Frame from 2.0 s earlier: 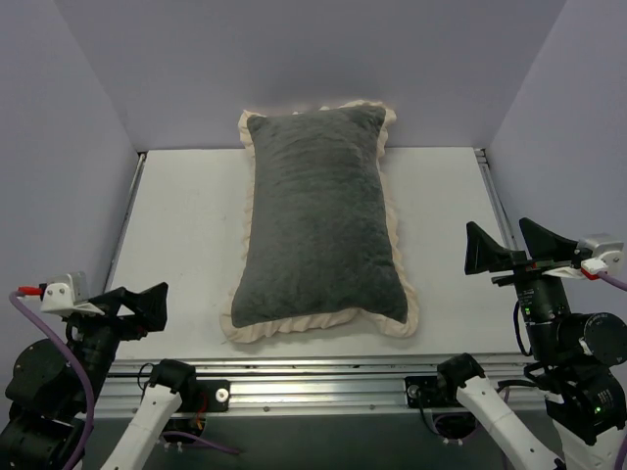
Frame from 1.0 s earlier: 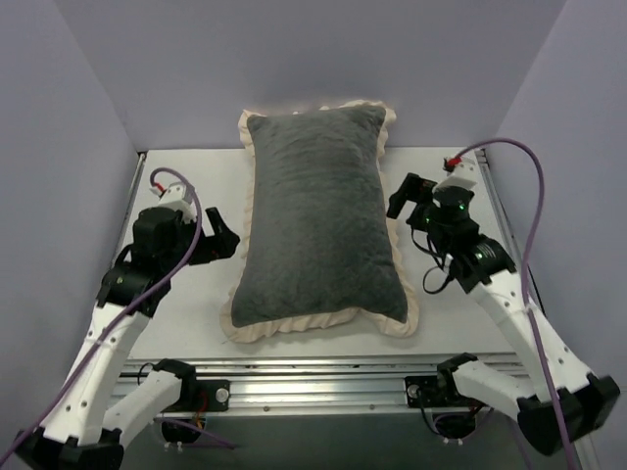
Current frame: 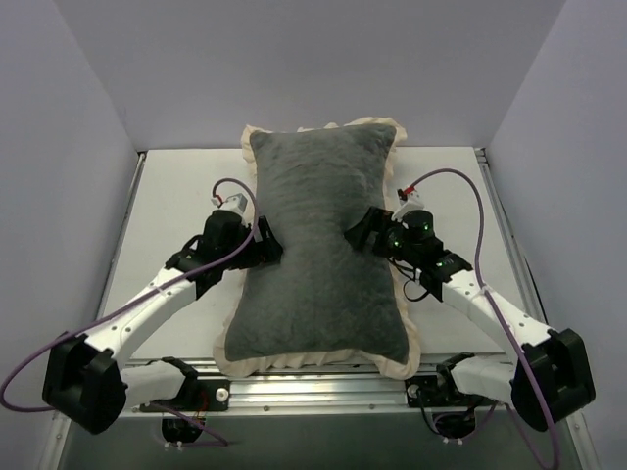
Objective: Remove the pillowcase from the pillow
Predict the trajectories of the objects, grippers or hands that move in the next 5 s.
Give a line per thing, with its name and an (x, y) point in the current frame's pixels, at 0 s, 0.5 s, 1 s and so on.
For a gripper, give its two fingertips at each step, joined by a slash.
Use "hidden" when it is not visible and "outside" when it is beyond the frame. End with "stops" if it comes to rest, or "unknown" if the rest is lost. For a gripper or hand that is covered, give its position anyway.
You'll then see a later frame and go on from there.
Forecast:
grey and white ruffled pillowcase: (319, 253) (317, 266) (317, 266) (317, 266) (317, 266) (322, 265) (389, 250) (368, 245) (327, 237) (304, 247) (302, 250)
robot's left gripper: (255, 256)/(283, 250) (238, 242)/(269, 239) (249, 215)/(281, 217) (256, 227)/(286, 231) (260, 234)/(290, 236) (255, 229)/(285, 231) (208, 206)/(242, 203) (202, 205)/(236, 201) (199, 206)/(232, 201) (178, 206)/(211, 196) (150, 211)/(182, 195)
robot's right gripper: (345, 234)/(370, 239) (356, 219)/(387, 225) (371, 199)/(399, 210) (357, 205)/(382, 215) (351, 215)/(354, 216) (361, 204)/(364, 205) (403, 168)/(407, 168) (337, 184)/(340, 182) (289, 196)/(293, 194) (229, 222)/(250, 209) (208, 226)/(238, 205)

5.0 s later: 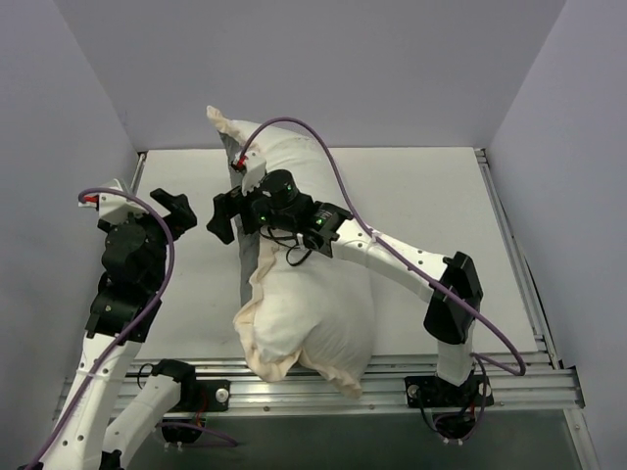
grey and white ruffled pillowcase: (302, 250) (259, 284) (263, 280) (263, 281) (289, 265) (303, 256) (304, 255) (309, 252) (319, 246) (328, 244) (335, 243)
robot's left gripper: (150, 211)/(182, 195) (148, 212)/(180, 196) (170, 210)/(202, 197) (203, 245)/(232, 233) (253, 266)/(276, 255) (272, 287)/(301, 282) (199, 219)/(230, 207) (209, 237)/(235, 222) (263, 261)/(289, 251) (248, 262)/(277, 254) (221, 254)/(250, 242)
robot's right gripper: (208, 226)/(238, 205) (222, 193)/(256, 172) (296, 222)/(330, 213) (294, 287)/(312, 280) (345, 244)/(348, 244) (355, 189)/(378, 192) (378, 229)/(415, 236) (377, 257)/(387, 260) (400, 209)/(405, 211) (350, 211)/(385, 209) (286, 253)/(321, 235)

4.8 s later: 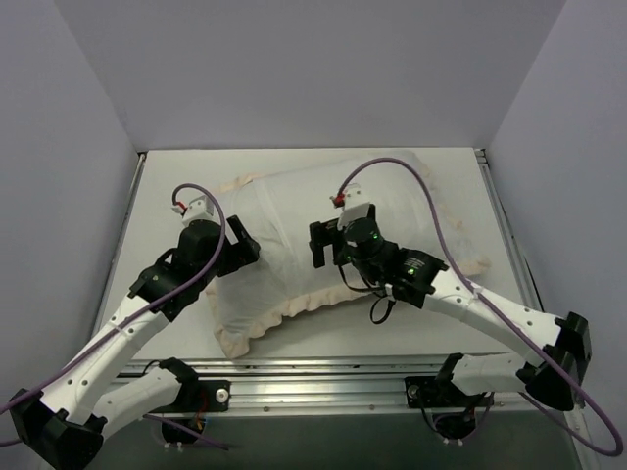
grey and white ruffled pillowcase: (335, 243) (335, 243) (335, 243) (335, 242) (334, 239) (332, 236) (331, 236) (331, 236) (331, 236) (332, 233) (333, 229)
robot's left gripper: (228, 256)/(258, 245) (214, 254)/(243, 241) (225, 267)/(253, 254) (236, 266)/(262, 254) (237, 279)/(238, 278) (248, 287)/(248, 287) (253, 287)/(253, 287) (252, 289)/(252, 289) (251, 291)/(251, 291) (249, 287)/(249, 287) (246, 274)/(246, 274)
robot's right gripper: (311, 242)/(347, 229) (270, 251)/(304, 231) (288, 240)/(291, 239) (287, 240)/(289, 239) (295, 234)/(297, 233) (310, 229)/(312, 228) (273, 263)/(294, 247) (262, 282)/(290, 258) (260, 283)/(288, 257) (273, 262)/(275, 260) (277, 244)/(281, 243)

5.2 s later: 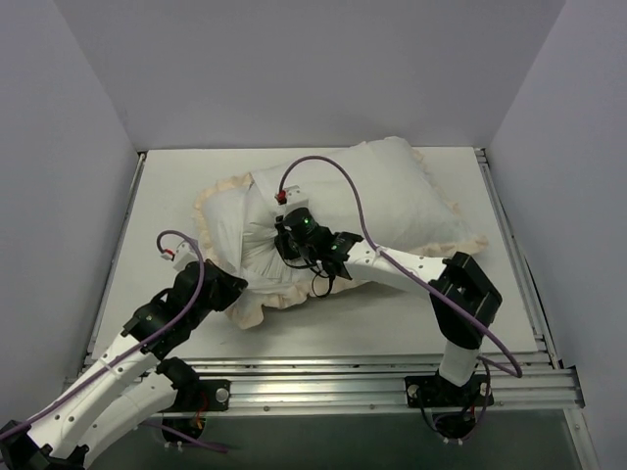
grey and white ruffled pillowcase: (333, 228) (335, 224) (343, 221) (343, 229) (343, 229) (343, 229) (343, 227) (343, 225) (343, 222) (349, 233) (349, 235)
white inner pillow: (333, 225) (335, 221) (343, 218) (341, 226) (341, 226) (341, 226) (341, 224) (342, 222) (343, 219) (347, 230) (348, 232)
robot's left gripper: (245, 283)/(245, 283) (254, 291)/(254, 291) (265, 288)/(265, 288) (260, 301)/(260, 301) (259, 299)/(259, 299) (259, 299)/(259, 299) (258, 300)/(258, 300) (260, 292)/(260, 292) (266, 287)/(266, 287) (261, 309)/(269, 304) (214, 276)/(238, 265)
robot's right gripper: (281, 240)/(284, 239) (300, 233)/(304, 232) (329, 218)/(332, 218) (307, 204)/(319, 200) (280, 293)/(300, 264) (274, 302)/(290, 269) (279, 286)/(284, 276) (287, 262)/(289, 259) (302, 234)/(305, 232) (337, 240)/(339, 238) (319, 268)/(338, 253)

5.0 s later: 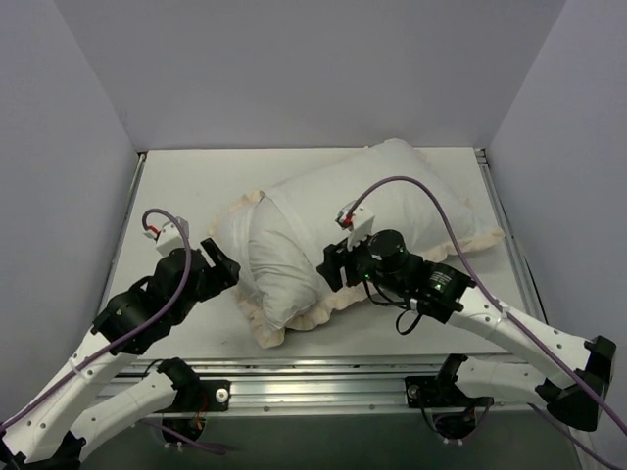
grey and white ruffled pillowcase: (349, 235) (349, 235) (355, 235) (362, 233) (370, 229) (375, 228) (371, 230) (375, 234) (374, 237) (371, 232) (371, 230)
white inner pillow: (348, 232) (348, 232) (355, 231) (361, 230) (367, 228) (371, 227) (366, 230) (369, 234) (367, 237) (363, 231) (364, 228)
robot's left gripper: (214, 276)/(238, 265) (215, 229)/(239, 222) (238, 223)/(260, 219) (248, 228)/(266, 226) (238, 248)/(246, 245) (260, 259)/(265, 256) (260, 268)/(264, 265) (240, 249)/(262, 236) (229, 266)/(252, 251) (287, 294)/(313, 286) (315, 285)/(315, 285)
robot's right gripper: (319, 268)/(338, 253) (262, 245)/(286, 225) (295, 243)/(298, 242) (297, 244)/(299, 243) (324, 239)/(326, 238) (355, 237)/(357, 237) (377, 215)/(380, 214) (356, 224)/(367, 221) (336, 238)/(357, 234) (312, 233)/(337, 227) (318, 230)/(346, 225)

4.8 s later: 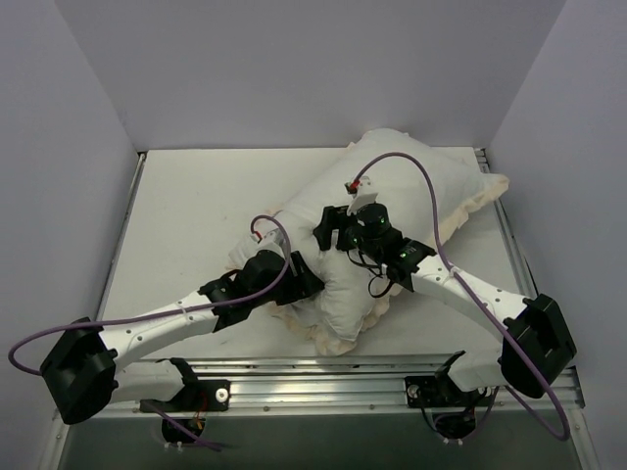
grey and white ruffled pillowcase: (370, 230) (373, 228) (376, 222) (376, 220) (376, 216) (365, 215) (352, 218) (360, 206) (362, 202) (346, 206) (327, 212)
white inner pillow: (362, 229) (366, 226) (368, 218) (368, 216) (364, 209) (351, 207) (339, 209) (349, 195) (351, 191) (333, 208) (309, 228)
robot's left gripper: (305, 290)/(324, 284) (319, 275)/(319, 275) (321, 261)/(321, 261) (319, 258)/(319, 258) (299, 243)/(299, 243) (288, 243)/(288, 243) (278, 244)/(278, 244) (327, 217)/(327, 217) (332, 210)/(332, 210) (299, 232)/(299, 232) (250, 291)/(250, 291)
robot's right gripper: (314, 232)/(340, 227) (362, 235)/(397, 240) (383, 278)/(411, 289) (375, 283)/(388, 287) (377, 272)/(379, 272) (375, 260)/(377, 260) (371, 254)/(374, 255) (358, 288)/(379, 283) (354, 283)/(374, 282) (380, 264)/(383, 265) (379, 253)/(381, 254)

